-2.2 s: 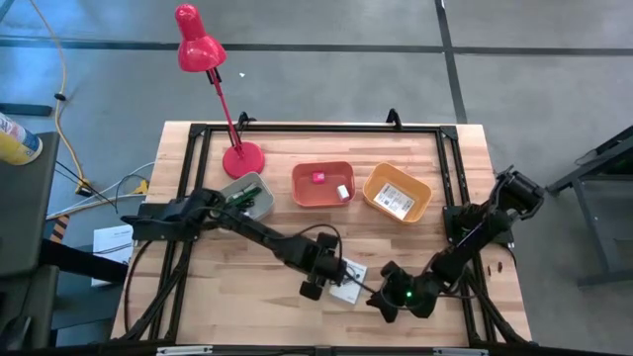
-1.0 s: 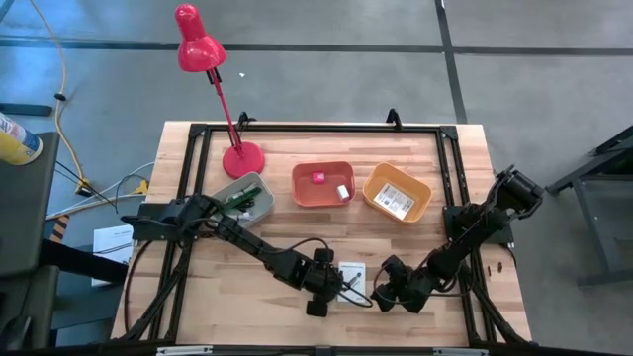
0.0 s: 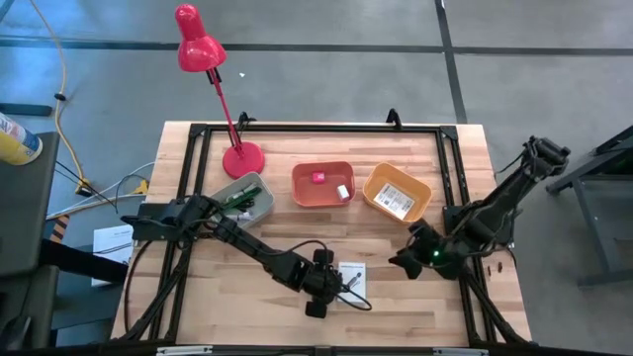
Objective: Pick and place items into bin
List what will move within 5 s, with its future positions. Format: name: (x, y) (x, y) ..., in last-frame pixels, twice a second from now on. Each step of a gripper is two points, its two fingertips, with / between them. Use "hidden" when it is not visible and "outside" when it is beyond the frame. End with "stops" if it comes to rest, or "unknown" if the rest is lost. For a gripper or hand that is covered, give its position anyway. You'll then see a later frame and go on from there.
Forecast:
robot's left gripper: (335, 281)/(333, 293) (340, 276)/(340, 288) (338, 275)/(338, 287) (339, 275)/(339, 287) (343, 276)/(342, 288) (343, 277)/(342, 289) (344, 275)/(343, 287) (344, 276)/(343, 288) (343, 277)/(342, 288) (342, 275)/(341, 287) (347, 277)/(346, 289)
robot's right gripper: (390, 261)/(396, 255) (394, 235)/(401, 230) (389, 254)/(389, 253) (379, 286)/(383, 282) (371, 297)/(377, 293) (365, 289)/(371, 285) (364, 285)/(370, 282) stops

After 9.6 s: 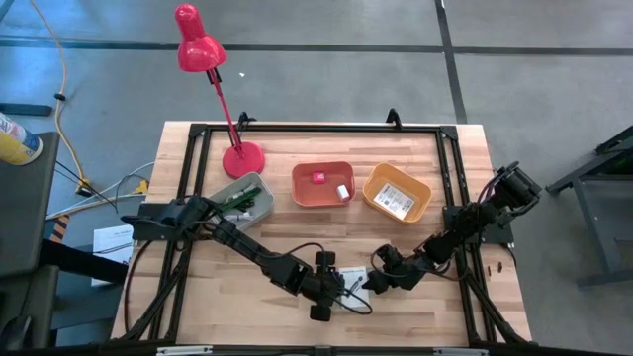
white paper card: (353, 288) (353, 288) (355, 288) (354, 288) (353, 287) (354, 286) (356, 285) (359, 282) (373, 258) (391, 227) (406, 201)
robot's right gripper: (364, 287)/(372, 284) (364, 287)/(372, 283) (363, 287)/(372, 284) (366, 292)/(374, 289) (353, 294)/(361, 290) (355, 292)/(358, 290) (357, 294)/(359, 292) (362, 286)/(364, 284) (372, 268)/(373, 267) (394, 233)/(395, 231) (416, 198)/(418, 197)

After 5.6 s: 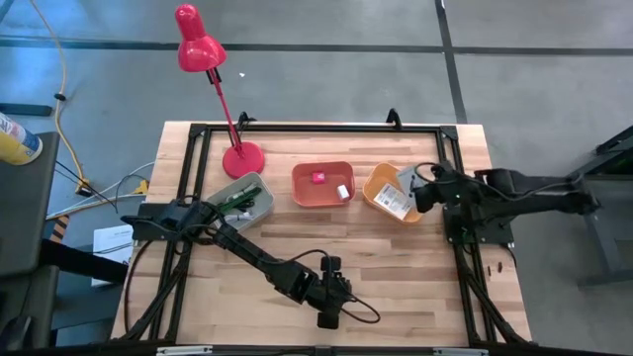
white paper card: (412, 186) (403, 190) (396, 193) stops
robot's left gripper: (348, 288)/(347, 300) (354, 293)/(354, 306) (355, 285)/(354, 298) (352, 284)/(351, 297) (352, 283)/(351, 297) (354, 284)/(353, 297) (360, 260)/(355, 274) (366, 199)/(361, 214) (360, 148)/(354, 162) (354, 154)/(349, 168) (319, 155)/(318, 169)
robot's right gripper: (414, 190)/(417, 188) (405, 191)/(407, 189) (398, 196)/(399, 194) (398, 198)/(402, 193) (398, 194)/(406, 186) (396, 191)/(405, 181) (394, 153)/(402, 139) (440, 149)/(444, 134) (432, 172)/(432, 156) (439, 183)/(438, 164) (429, 187)/(428, 170)

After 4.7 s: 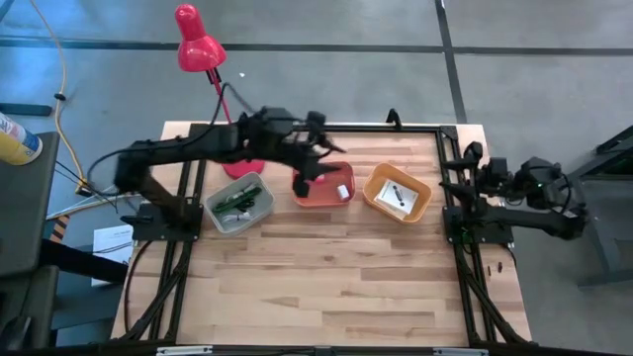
robot's left gripper: (348, 152)/(344, 167) (300, 162)/(300, 177) (270, 168)/(272, 183) (261, 179)/(264, 193) (240, 179)/(243, 193) (229, 180)/(232, 194) (231, 178)/(234, 191) (236, 173)/(239, 186) (241, 192)/(242, 205) (244, 200)/(244, 213) (247, 208)/(246, 220)
robot's right gripper: (437, 182)/(437, 165) (427, 187)/(426, 171) (427, 187)/(426, 171) (426, 188)/(425, 172) (429, 185)/(429, 169) (419, 190)/(417, 175) (414, 198)/(410, 184) (410, 202)/(407, 188) (404, 211)/(401, 197) (405, 208)/(403, 194) (400, 211)/(399, 198)

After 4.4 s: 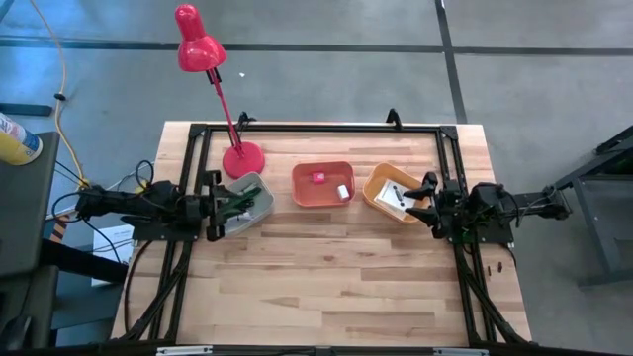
robot's left gripper: (244, 199)/(245, 212) (246, 207)/(245, 220) (247, 212)/(246, 224) stops
robot's right gripper: (405, 209)/(402, 195) (401, 212)/(399, 199) (399, 210)/(399, 196) (399, 210)/(399, 195) (399, 212)/(399, 198) (400, 223)/(397, 208) stops

